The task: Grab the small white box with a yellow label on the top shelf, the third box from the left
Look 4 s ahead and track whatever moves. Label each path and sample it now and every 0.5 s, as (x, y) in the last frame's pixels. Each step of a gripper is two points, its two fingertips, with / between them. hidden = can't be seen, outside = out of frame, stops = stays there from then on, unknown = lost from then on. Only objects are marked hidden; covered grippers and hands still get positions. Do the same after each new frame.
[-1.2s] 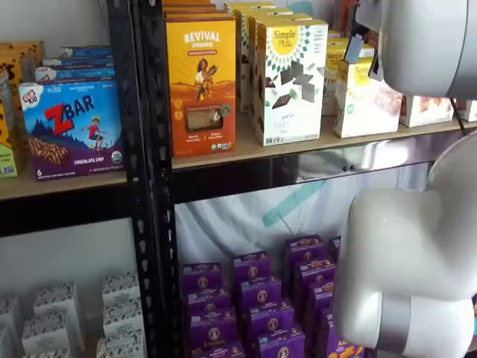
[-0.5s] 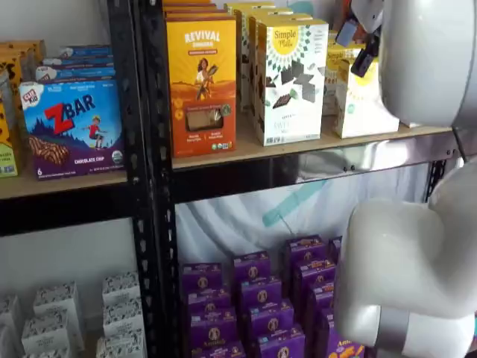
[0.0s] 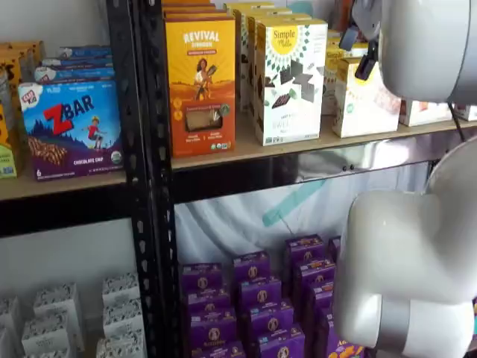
robot gripper: (344, 49)/(361, 78) (348, 55)/(366, 82) (351, 61)/(371, 87) (352, 65)/(372, 92) (352, 68)/(367, 95) (355, 76)/(366, 95) (357, 81)/(364, 93) (359, 81)/(366, 93) (362, 81)/(370, 93)

